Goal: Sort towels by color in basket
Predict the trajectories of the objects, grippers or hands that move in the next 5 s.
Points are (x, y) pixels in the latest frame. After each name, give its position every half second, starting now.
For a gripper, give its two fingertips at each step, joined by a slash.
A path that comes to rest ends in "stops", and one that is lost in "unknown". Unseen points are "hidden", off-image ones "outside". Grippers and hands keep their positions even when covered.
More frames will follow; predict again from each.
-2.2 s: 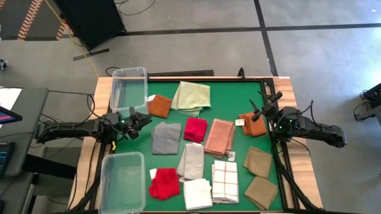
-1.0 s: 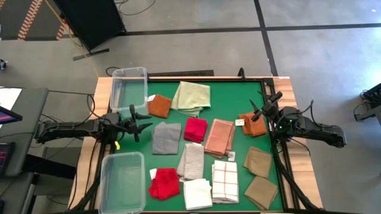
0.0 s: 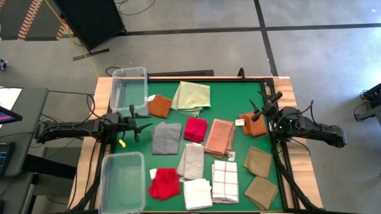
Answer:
robot's left gripper: (152, 118)/(153, 123) (152, 117)/(153, 122) (152, 117)/(153, 121) (152, 118)/(153, 123) (151, 117)/(152, 122) (151, 125)/(151, 130) (148, 124)/(148, 130) (148, 108)/(150, 116) (144, 100)/(146, 110) (140, 104)/(141, 113) (143, 111)/(142, 116)

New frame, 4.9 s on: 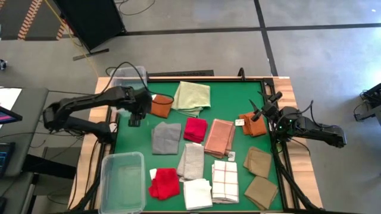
gray towel: (166, 139) (166, 139) (166, 139) (166, 139) (166, 139) (166, 139) (166, 139) (167, 140) (171, 132) (148, 95) (132, 93)
robot's left gripper: (143, 109)/(142, 115) (140, 116)/(140, 119) (139, 112)/(138, 119) (143, 105)/(142, 116) (158, 121)/(155, 132) (165, 131)/(160, 144) (165, 135)/(160, 147) (163, 144)/(163, 145) (167, 132)/(166, 133) (143, 98)/(143, 99) (125, 90)/(125, 91)

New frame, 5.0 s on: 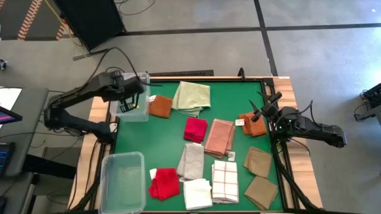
gray towel: (132, 93) (132, 96) (133, 99) stops
robot's left gripper: (125, 90)/(125, 91) (126, 92)/(127, 94) (126, 88)/(129, 96) (126, 83)/(130, 91) (143, 96)/(145, 105) (171, 130)/(168, 140) (182, 147)/(178, 156) (189, 151)/(186, 161) (195, 155)/(192, 165) (195, 157)/(192, 167) (194, 159)/(192, 167)

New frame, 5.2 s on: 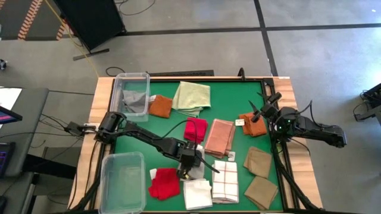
gray and white striped towel: (192, 162) (187, 152) (169, 123) (146, 96) (136, 92) (135, 97) (134, 100) (134, 102) stops
robot's left gripper: (192, 162)/(191, 165) (188, 153)/(188, 154) (169, 123)/(169, 124) (146, 90)/(146, 91) (128, 87)/(128, 87) (130, 92)/(132, 95) (129, 90)/(133, 97) (131, 93)/(134, 100) (136, 94)/(140, 101) (145, 102)/(148, 110) (148, 105)/(150, 113)
robot's right gripper: (249, 100)/(257, 92) (249, 101)/(257, 92) (249, 101)/(257, 92) (249, 101)/(257, 92) (249, 101)/(257, 92) (249, 101)/(257, 92) (249, 101)/(257, 92) (249, 99)/(257, 91) (248, 99)/(253, 93) (236, 115)/(236, 107) (209, 130)/(209, 119)

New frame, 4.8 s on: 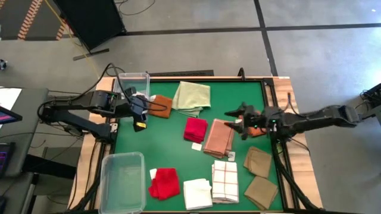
crimson red towel: (195, 130) (195, 130) (193, 130) (190, 132) (182, 141) (167, 153) (151, 162) (134, 172) (131, 175) (129, 177) (128, 180)
robot's left gripper: (148, 104)/(150, 112) (148, 109)/(150, 117) (149, 116)/(150, 124) (149, 116)/(150, 125) (149, 118)/(150, 127) (147, 112)/(149, 121) (145, 107)/(147, 116) stops
robot's right gripper: (223, 124)/(223, 114) (199, 134)/(200, 123) (195, 135)/(197, 125) (192, 138)/(192, 134) (184, 142)/(184, 141) (168, 162)/(167, 161) (148, 171)/(147, 170) (137, 174)/(136, 172) (140, 178)/(135, 166) (158, 188)/(151, 176) (167, 188)/(160, 177)

